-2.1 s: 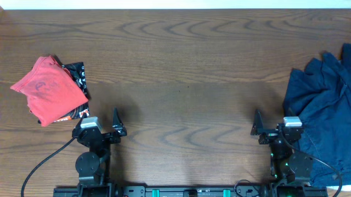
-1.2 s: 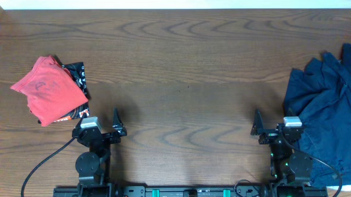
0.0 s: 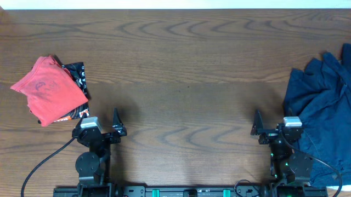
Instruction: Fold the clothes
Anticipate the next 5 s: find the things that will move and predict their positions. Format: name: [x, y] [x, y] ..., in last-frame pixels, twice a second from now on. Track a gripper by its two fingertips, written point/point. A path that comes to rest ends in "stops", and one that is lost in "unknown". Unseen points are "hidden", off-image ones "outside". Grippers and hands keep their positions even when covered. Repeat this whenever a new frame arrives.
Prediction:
navy blue shorts: [324, 101] [324, 101] [324, 101] [324, 101] [324, 101] [324, 101] [322, 96] [310, 94] [269, 87] [249, 80] [244, 78]
crumpled dark blue garment: [322, 127] [322, 127] [322, 127] [322, 127] [322, 127] [322, 127] [318, 124] [314, 121] [310, 118] stops
robot's left gripper: [87, 114]/[115, 110] [87, 114]/[115, 110] [90, 114]/[117, 110] [90, 114]/[118, 109] [93, 114]/[120, 108] [93, 114]/[121, 108] [93, 114]/[121, 109] [93, 114]/[121, 108] [93, 114]/[121, 108] [94, 108]/[122, 102] [128, 98]/[150, 92]
robot's right gripper: [257, 110]/[287, 109] [258, 109]/[289, 109] [262, 109]/[292, 111] [278, 99]/[310, 106] [274, 100]/[304, 104] [299, 116]/[315, 123] [315, 105]/[315, 105] [282, 69]/[282, 69] [217, 43]/[217, 43] [218, 66]/[244, 63] [273, 73]/[302, 82]

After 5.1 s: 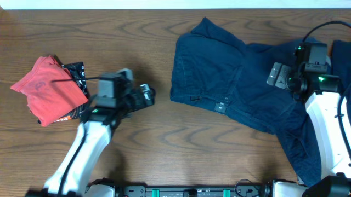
navy blue shorts: [243, 78] [243, 78] [235, 79] [197, 79] [161, 78] [160, 78] [156, 82] [152, 86] [147, 90] stops
crumpled dark blue garment: [309, 117] [309, 117] [309, 117] [308, 116] [307, 115] [307, 115] [307, 115] [307, 115] [311, 116] [318, 119] [316, 118]
robot's left gripper: [135, 98]/[156, 91] [168, 97]/[184, 90] [180, 95]/[181, 95] [116, 74]/[118, 72] [118, 120]/[137, 106] [154, 135]/[172, 120] [164, 146]/[164, 145] [126, 146]/[126, 145] [114, 149]/[116, 147] [113, 151]/[117, 145] [110, 158]/[121, 144]
robot's right gripper: [274, 74]/[303, 83] [275, 77]/[304, 87] [275, 78]/[304, 87] [274, 78]/[303, 88] [263, 79]/[291, 86] [257, 81]/[283, 86] [265, 84]/[273, 85] [265, 79]/[265, 79] [277, 81]/[277, 81] [299, 86]/[309, 93] [256, 90]/[275, 98]

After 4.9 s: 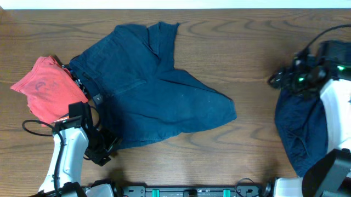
navy blue shorts: [147, 90] [147, 90] [147, 90] [148, 90] [158, 87] [169, 89] [160, 102] [155, 111] [155, 111] [157, 109] [168, 101]
robot's left gripper: [110, 157]/[121, 144] [114, 158]/[124, 144] [119, 151]/[123, 143] [121, 146]/[122, 144] [133, 146]/[134, 146] [138, 138]/[138, 138] [104, 124]/[104, 124] [101, 135]/[102, 134] [113, 151]/[114, 150] [115, 150]/[116, 150] [114, 137]/[115, 137]
robot's right gripper: [266, 83]/[286, 91] [229, 111]/[246, 121] [222, 114]/[233, 122] [231, 115]/[231, 115] [253, 109]/[253, 109] [282, 87]/[282, 87] [291, 48]/[291, 48] [244, 44]/[244, 44] [182, 71]/[194, 66] [149, 99]/[161, 88] [189, 59]/[189, 59]

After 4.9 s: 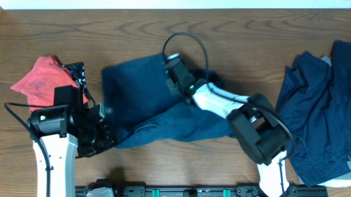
navy blue shorts: [163, 103] [180, 96] [176, 102] [175, 102] [175, 102] [178, 99] [180, 98] [179, 97] [180, 95] [182, 89] [183, 83]
robot's left gripper: [115, 142]/[115, 142] [115, 130]/[115, 130] [115, 128]/[115, 127] [115, 128]/[115, 127] [115, 128]/[115, 128] [115, 128]/[115, 128] [115, 126]/[115, 125] [114, 124]/[115, 124] [114, 124]/[115, 124] [114, 124]/[115, 124] [119, 121]/[119, 120]
robot's right gripper: [179, 72]/[179, 72] [232, 17]/[249, 19] [212, 74]/[229, 67] [202, 95]/[212, 87] [210, 91]/[212, 90] [233, 21]/[240, 21] [231, 69]/[257, 70] [220, 94]/[244, 106] [208, 107]/[229, 121] [221, 115]/[221, 115] [247, 77]/[247, 77]

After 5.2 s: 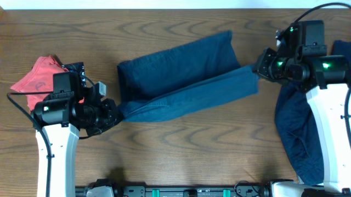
navy blue shorts: [184, 81] [182, 78] [179, 75] [178, 74] [178, 74] [178, 74] [179, 77] [170, 84] [159, 91] [160, 92] [162, 94]
robot's left gripper: [122, 117]/[122, 117] [114, 92]/[115, 92] [113, 74]/[114, 73] [109, 76]/[117, 69] [107, 94]/[124, 81] [117, 88]/[127, 80] [126, 95]/[127, 94] [118, 96]/[118, 96] [117, 91]/[118, 90] [120, 85]/[121, 84] [124, 89]/[124, 88]
robot's right gripper: [255, 65]/[255, 65] [248, 42]/[248, 42] [231, 33]/[231, 33] [226, 40]/[231, 41] [220, 71]/[225, 71] [237, 81]/[238, 81] [234, 67]/[236, 67] [195, 73]/[195, 73] [157, 113]/[158, 111] [146, 116]/[148, 113] [194, 80]/[197, 78]

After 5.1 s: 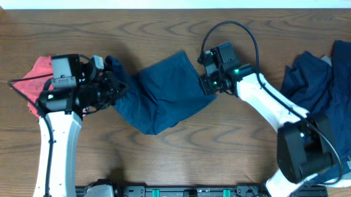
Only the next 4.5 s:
navy blue shorts: [162, 94] [169, 91] [171, 95] [177, 95] [180, 95] [179, 98] [183, 97] [185, 96] stops
robot's left gripper: [127, 86]/[128, 86] [147, 76]/[147, 76] [173, 79]/[175, 79] [149, 74]/[157, 70] [143, 56]/[151, 53] [143, 83]/[153, 80] [146, 120]/[157, 116] [144, 87]/[166, 82] [153, 87]/[168, 82] [169, 87]/[169, 86]
robot's right gripper: [200, 85]/[204, 84] [198, 104]/[199, 103] [189, 111]/[191, 111] [225, 73]/[228, 73] [189, 94]/[191, 93] [195, 115]/[195, 115] [209, 86]/[214, 85] [210, 87]/[215, 86] stops

